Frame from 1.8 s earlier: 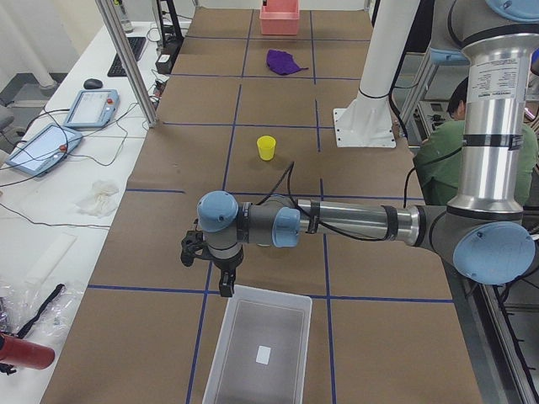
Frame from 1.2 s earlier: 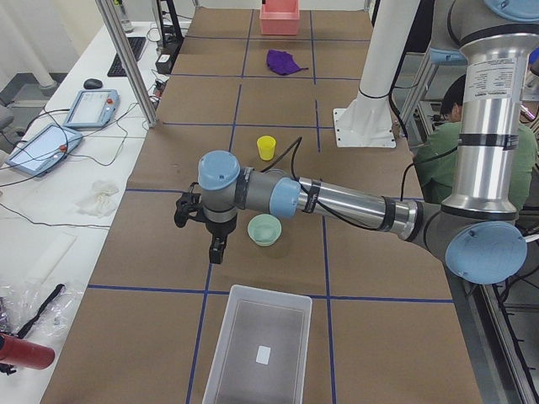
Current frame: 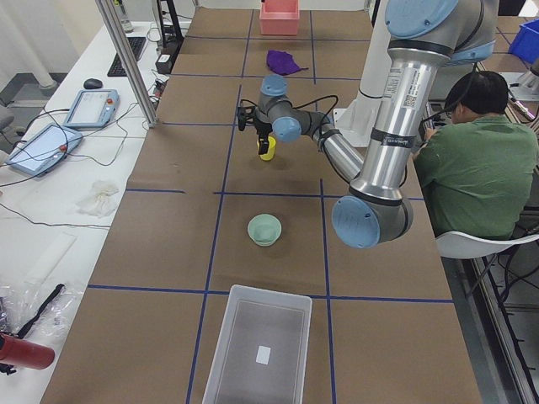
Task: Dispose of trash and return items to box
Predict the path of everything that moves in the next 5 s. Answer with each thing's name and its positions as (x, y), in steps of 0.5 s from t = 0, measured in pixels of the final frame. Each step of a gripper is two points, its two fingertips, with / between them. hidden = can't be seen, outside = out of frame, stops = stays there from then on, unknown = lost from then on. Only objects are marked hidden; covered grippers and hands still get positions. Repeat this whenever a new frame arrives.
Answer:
yellow cup: (266, 148) (266, 148) (266, 148) (266, 146) (266, 143) (254, 139) (236, 133) (219, 130) (213, 136) (207, 143) (200, 153)
robot's left gripper: (261, 154)/(259, 136) (262, 160)/(261, 142) (268, 160)/(267, 144) (271, 162)/(270, 147) (269, 154)/(269, 153) (260, 141)/(260, 141) (241, 134)/(242, 134) (213, 138)/(214, 137) (203, 144)/(204, 144) (200, 149)/(201, 149) (195, 157)/(196, 156)
robot's right gripper: (264, 3)/outside (263, 3)/outside (263, 3)/outside (264, 3)/outside (264, 3)/outside (263, 5)/(265, 1) (269, 23)/(271, 17) (276, 47)/(277, 39) (273, 63)/(273, 55) (269, 69)/(270, 61) (271, 67)/(271, 63)

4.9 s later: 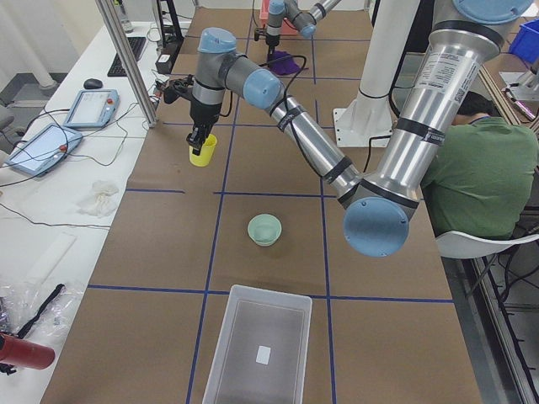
yellow cup: (202, 150) (188, 169) (176, 193) (202, 249) (239, 293) (265, 319) (267, 312) stops
purple cloth: (284, 62) (279, 60) (274, 57) (269, 41) (266, 20) (264, 4) (266, 0) stops
robot's left gripper: (196, 156)/(196, 155) (189, 164)/(189, 163) (168, 196)/(168, 196) (204, 278)/(205, 277) (251, 316)/(252, 315) (262, 334)/(262, 333) (265, 320)/(265, 319) (266, 322)/(267, 321) (266, 325)/(267, 320) (260, 326)/(265, 307) (261, 320)/(268, 294)
robot's right gripper: (270, 68)/(271, 62) (273, 62)/(273, 62) (272, 47)/(272, 47) (267, 22)/(267, 21) outside outside outside stops

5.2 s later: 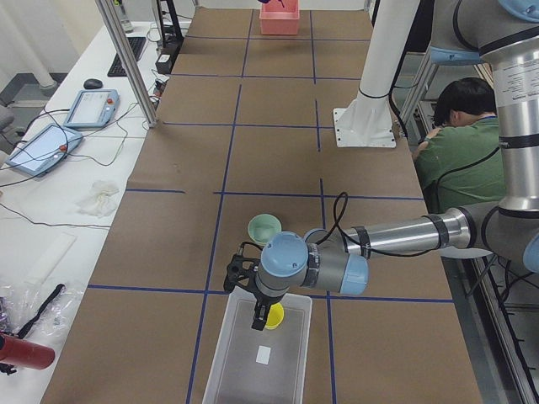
pale green bowl: (264, 230) (264, 230) (264, 230) (264, 230) (264, 230) (264, 230) (264, 230) (265, 228) (270, 215) (262, 221) (240, 244)
purple cloth: (269, 0) (270, 0) (271, 1) (275, 8) (278, 15) stops
robot's left gripper: (253, 319)/(262, 286) (228, 296)/(237, 262) (227, 257)/(234, 228) (238, 241)/(244, 214) (253, 239)/(256, 214) (262, 251)/(264, 228) (264, 252)/(265, 237) (265, 248)/(266, 243) (274, 230)/(274, 229) (271, 225)/(271, 225) (249, 242)/(249, 241)
robot's right gripper: outside outside outside outside outside outside outside outside outside outside (272, 6)/outside

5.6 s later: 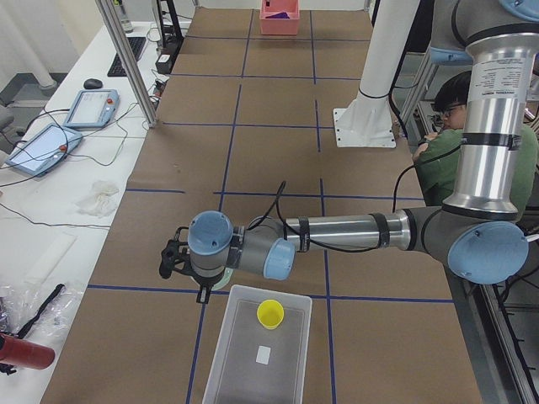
pale green bowl: (213, 273) (232, 308) (251, 342) (266, 371) (273, 385) stops
robot's left gripper: (208, 291)/(208, 290) (224, 349)/(224, 348) (253, 380)/(253, 379) (265, 393)/(264, 385) (243, 391)/(242, 358) (196, 340)/(205, 302) (194, 306)/(207, 273) (219, 291)/(226, 259) (231, 289)/(237, 259) (234, 294)/(241, 264) (238, 301)/(245, 271)

